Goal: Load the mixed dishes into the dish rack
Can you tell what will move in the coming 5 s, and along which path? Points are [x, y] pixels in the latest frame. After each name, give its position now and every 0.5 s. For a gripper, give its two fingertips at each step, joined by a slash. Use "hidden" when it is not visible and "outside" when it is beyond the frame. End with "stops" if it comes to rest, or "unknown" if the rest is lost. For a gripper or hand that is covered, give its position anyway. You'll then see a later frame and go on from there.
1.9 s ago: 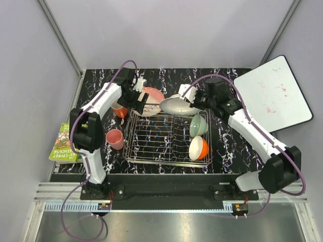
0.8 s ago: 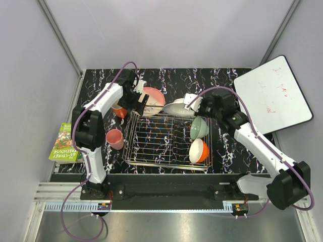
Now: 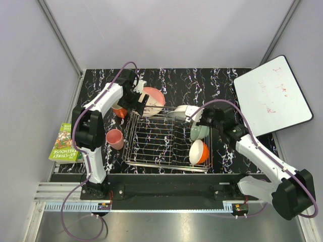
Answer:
pink and cream plate: [147, 101] [147, 101] [147, 101] [147, 101] [147, 101] [147, 101] [147, 101] [147, 101] [147, 101] [151, 101] [160, 100]
robot's left gripper: [128, 110]/[142, 115] [128, 110]/[142, 115] [128, 110]/[142, 115] [128, 110]/[142, 116] [129, 110]/[143, 115] [134, 105]/[148, 111] [131, 82]/[146, 87] [122, 97]/[135, 98] [123, 103]/[136, 104] [131, 106]/[142, 105] [143, 106]/[152, 105]
robot's right gripper: [198, 110]/[198, 110] [197, 109]/[197, 109] [193, 114]/[196, 106] [183, 113]/[189, 96] [175, 115]/[179, 97] [172, 93]/[184, 75] [172, 56]/[187, 52] [169, 80]/[181, 83] [170, 85]/[179, 88] [169, 92]/[177, 96] [169, 94]/[176, 98]

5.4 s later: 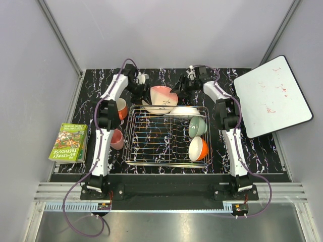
pink and cream plate: [160, 100] [160, 99] [160, 98] [159, 96] [160, 93] [172, 81] [184, 69] [189, 66] [195, 67] [192, 89] [193, 112]
wire dish rack: [168, 136] [168, 136] [169, 137] [170, 140] [172, 142] [172, 142] [172, 142] [171, 141] [168, 137] [165, 133] [175, 131]
orange and white bowl: [198, 149] [198, 149] [199, 149] [201, 151] [202, 152] [202, 152] [202, 152] [202, 152] [197, 150] [192, 148] [204, 141]
robot's left gripper: [144, 106]/[152, 105] [145, 107]/[152, 106] [152, 109]/[156, 109] [167, 117]/[167, 117] [158, 112]/[169, 111] [134, 93]/[146, 94] [152, 109]/[158, 115] [145, 110]/[151, 117] [148, 104]/[155, 110] [150, 103]/[156, 108] [152, 107]/[160, 111]
robot's right gripper: [170, 93]/[175, 97] [174, 96]/[174, 96] [170, 93]/[172, 96] [165, 95]/[166, 96] [164, 95]/[164, 96] [164, 88]/[165, 89] [191, 66]/[192, 67] [197, 56]/[198, 57] [204, 65]/[205, 65] [199, 86]/[201, 85] [199, 110]/[200, 108]

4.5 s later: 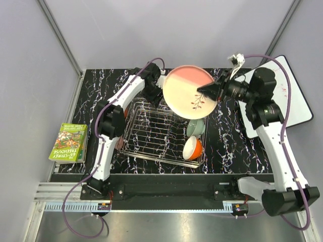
white plate: [185, 111] hidden [189, 105] stops
pink and cream plate: [190, 92] [193, 114] [196, 119] [190, 120] [186, 120] [186, 120] [186, 120] [186, 123] [184, 126] [183, 128] [181, 130]
wire dish rack: [165, 133] [176, 131] [175, 130] stops
green bowl: [195, 127] hidden hidden hidden [201, 117] [201, 117] [201, 117] [201, 117] [201, 117] [201, 117] hidden
orange and white bowl: [192, 148] [205, 141] stops
robot's left gripper: [150, 103]/[156, 108] [151, 107]/[160, 111] [141, 102]/[154, 110] [140, 98]/[153, 107] [141, 94]/[154, 102] [140, 86]/[154, 94] [138, 85]/[152, 93] [138, 85]/[152, 92] [137, 87]/[151, 94] [137, 87]/[151, 94] [135, 89]/[149, 96]
robot's right gripper: [199, 88]/[200, 87] [199, 110]/[200, 109] [201, 117]/[202, 114] [194, 117]/[194, 114] [189, 117]/[190, 114] [190, 118]/[190, 116] [190, 119]/[191, 116] [191, 119]/[191, 117] [189, 123]/[190, 121] [185, 125]/[185, 122] [180, 125]/[180, 122]

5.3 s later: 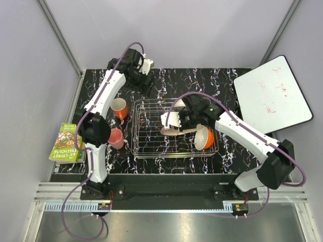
orange mug: [119, 108] [119, 108] [119, 108] [119, 108] [119, 108] [119, 108] [119, 108] [119, 110] [120, 112] [125, 96] [131, 85]
robot's left gripper: [134, 90]/[148, 96] [134, 90]/[148, 97] [133, 90]/[147, 97] [119, 89]/[134, 96] [101, 103]/[117, 108] [101, 100]/[116, 103] [103, 105]/[117, 106] [110, 109]/[114, 109] [114, 111]/[115, 111] [119, 83]/[120, 83] [128, 85]/[129, 85]
robot's right gripper: [182, 125]/[181, 122] [183, 124]/[182, 122] [186, 134]/[186, 116] [183, 127]/[189, 108] [161, 107]/[175, 96] [157, 86]/[172, 84] [156, 82]/[171, 83] [163, 86]/[180, 86] [160, 89]/[177, 88] [152, 94]/[161, 91] [155, 80]/[152, 83]

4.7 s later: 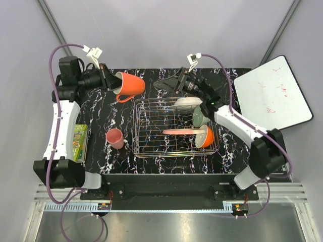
orange mug: [129, 85] [132, 85] [134, 84] [136, 84] [138, 85] [141, 87] [144, 90] [144, 95] [149, 95] [151, 108] [150, 114]
robot's left gripper: [125, 82]/[126, 82] [130, 84]/[130, 84] [132, 83]/[132, 83] [133, 81]/[133, 81] [136, 83]/[136, 83] [139, 85]/[139, 85] [142, 87]/[142, 87] [124, 86]/[129, 84] [112, 100]/[120, 99] [110, 109]/[118, 109] [109, 110]/[118, 110]
robot's right gripper: [154, 83]/[158, 83] [155, 81]/[152, 84] [148, 83]/[146, 85] [147, 83]/[145, 85] [146, 87]/[145, 88] [147, 88]/[145, 89] [144, 87]/[142, 89] [143, 94]/[149, 97] [146, 91]/[158, 89] [146, 111]/[158, 107] [145, 117]/[157, 111]

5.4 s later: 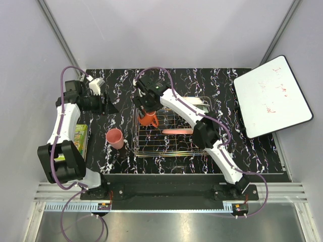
pink cup: [115, 139] [115, 139] [115, 139] [115, 139] [115, 139] [115, 139] [114, 139] [116, 115] [127, 104] [130, 102] [132, 100]
robot's left gripper: [110, 111]/[118, 111] [110, 111]/[118, 112] [110, 113]/[119, 114] [108, 118]/[117, 120] [105, 126]/[114, 130] [105, 131]/[114, 135] [111, 136]/[111, 136] [112, 112]/[113, 112] [125, 103]/[125, 103] [129, 101]/[129, 101] [131, 99]/[131, 99]
robot's right gripper: [143, 117]/[154, 112] [144, 119]/[157, 111] [144, 119]/[157, 109] [145, 108]/[159, 97] [154, 97]/[172, 90] [159, 105]/[177, 99] [165, 98]/[183, 94] [157, 102]/[175, 97] [152, 101]/[166, 96] [150, 103]/[156, 100] [145, 106]/[150, 104]

